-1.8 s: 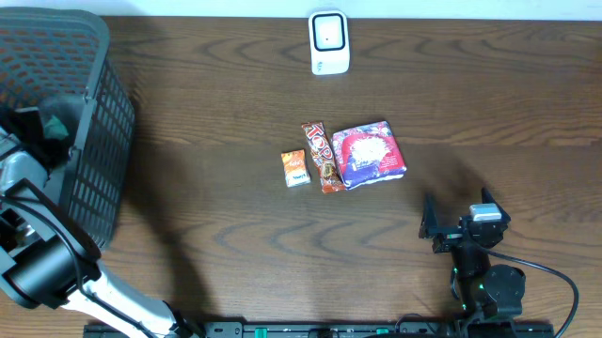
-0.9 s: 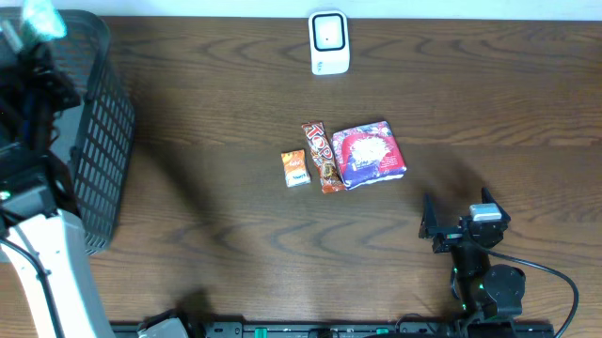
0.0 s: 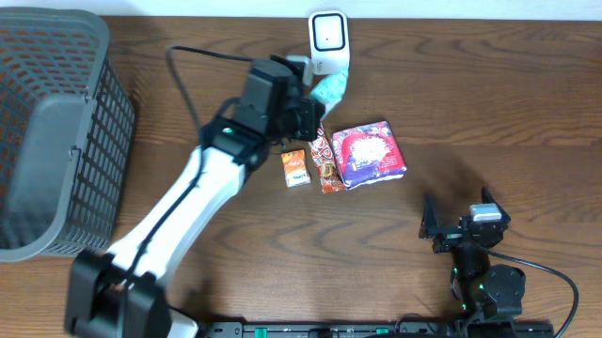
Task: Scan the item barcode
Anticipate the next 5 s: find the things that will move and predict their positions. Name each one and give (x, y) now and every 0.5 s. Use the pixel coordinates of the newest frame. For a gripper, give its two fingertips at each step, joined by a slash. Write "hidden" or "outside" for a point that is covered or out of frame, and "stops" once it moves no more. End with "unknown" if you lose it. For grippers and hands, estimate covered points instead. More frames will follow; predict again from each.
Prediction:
teal crumpled packet: (328, 93) (325, 102) (321, 123) (318, 132) stops
robot's left gripper: (318, 108)/(321, 108) (312, 117)/(317, 118) (302, 136)/(328, 140) (292, 112)/(331, 119) (200, 135)/(251, 132) (161, 144)/(213, 131) stops
robot's right gripper: (427, 195)/(479, 189) (427, 195)/(479, 189) (427, 195)/(479, 189) (427, 195)/(479, 189) (427, 195)/(479, 189) (427, 195)/(479, 189) (427, 195)/(479, 189) (425, 192)/(477, 184) (379, 237)/(419, 194) (382, 258)/(421, 206) (401, 250)/(444, 199)

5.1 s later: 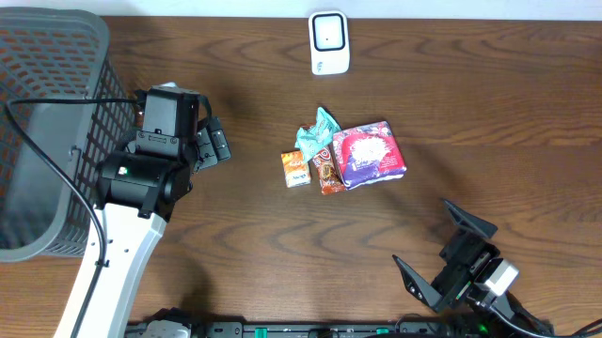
pink and purple pack: (369, 155) (369, 155) (369, 155) (369, 155) (369, 155) (369, 155) (371, 153) (383, 146) (422, 139) (427, 139) (388, 140)
robot's right gripper: (398, 255)/(439, 202) (429, 226)/(480, 182) (399, 138)/(444, 122) (377, 131)/(413, 126) (378, 145)/(413, 140) (385, 144)/(411, 142) (377, 151)/(392, 151) (391, 152)/(391, 152) (442, 132)/(442, 132) (447, 134)/(448, 134) (346, 142)/(380, 128)

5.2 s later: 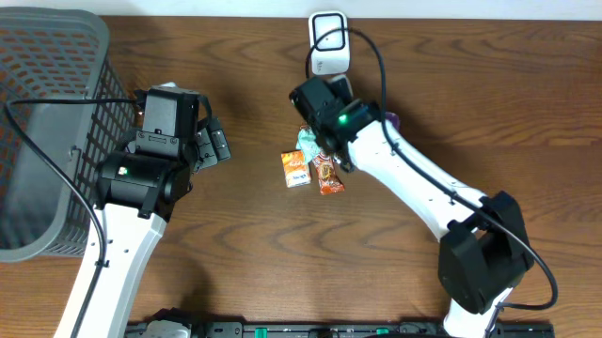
pink and purple pack: (369, 140) (366, 139) (366, 139) (366, 139) (366, 139) (403, 135) (413, 137) (404, 141) (373, 148) (373, 141) (375, 106)
robot's right gripper: (338, 130)/(375, 116) (370, 114)/(415, 105) (387, 118)/(417, 122) (380, 130)/(402, 137) (382, 138)/(382, 138) (424, 133)/(424, 133) (451, 140)/(451, 140) (377, 132)/(396, 129) (384, 114)/(430, 110) (379, 136)/(411, 139) (380, 150)/(381, 150)

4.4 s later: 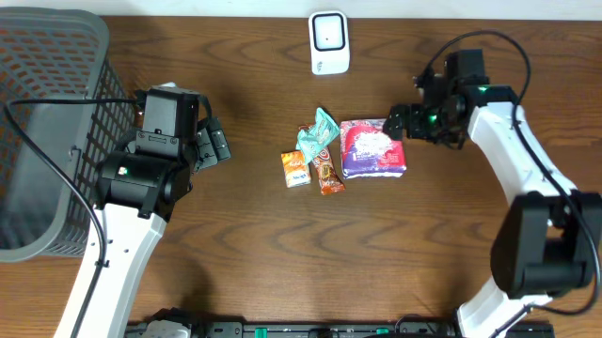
pink and purple pack: (373, 148) (374, 113) (376, 78) (348, 41) (340, 22) (422, 33) (486, 66) (540, 103) (562, 118) stops
robot's right gripper: (383, 131)/(420, 133) (380, 151)/(382, 151) (384, 87)/(386, 88) (359, 35)/(360, 36) (348, 19)/(349, 20) (434, 36)/(435, 37) (551, 86)/(561, 96) (557, 85)/(590, 110) (448, 64)/(477, 82) (329, 103)/(364, 110) (314, 102)/(353, 109)

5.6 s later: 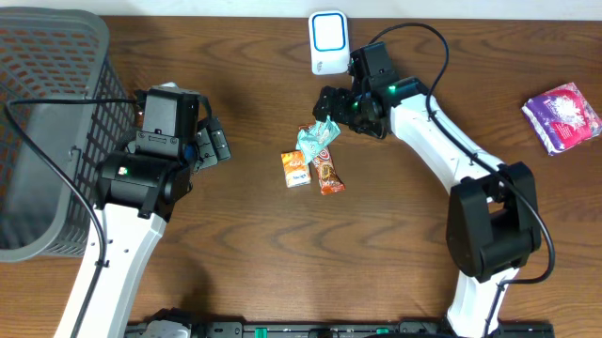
teal crumpled packet: (318, 135) (318, 139) (328, 143) (359, 141) (369, 148) (375, 152) (375, 154) (375, 150) (360, 83) (342, 25) (330, 10)
robot's right gripper: (315, 112)/(353, 124) (318, 128)/(343, 140) (331, 134)/(333, 135) (370, 129)/(372, 130) (379, 140)/(396, 142) (367, 135)/(404, 140) (368, 141)/(399, 147) (373, 147)/(390, 151) (375, 124)/(376, 124) (343, 23)/(344, 23) (336, 27)/(336, 27)

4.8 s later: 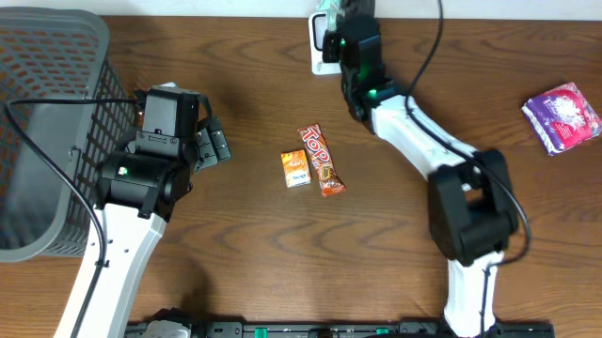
teal crumpled packet: (331, 11) (329, 8) (328, 11) hidden (491, 99) (532, 126) (545, 131) stops
pink and purple pack: (562, 118) (562, 118) (562, 118) (562, 118) (562, 118) hidden (584, 124) stops
robot's right gripper: (341, 20)/(341, 20) (335, 8)/(336, 8) (342, 23)/(342, 23) (406, 29)/(407, 29) (499, 93)/(499, 93) (537, 128)/(548, 129) (548, 124)/(578, 127) (495, 56)/(536, 62) (370, 82)/(406, 83) (314, 131)/(348, 128) (301, 155)/(338, 146)

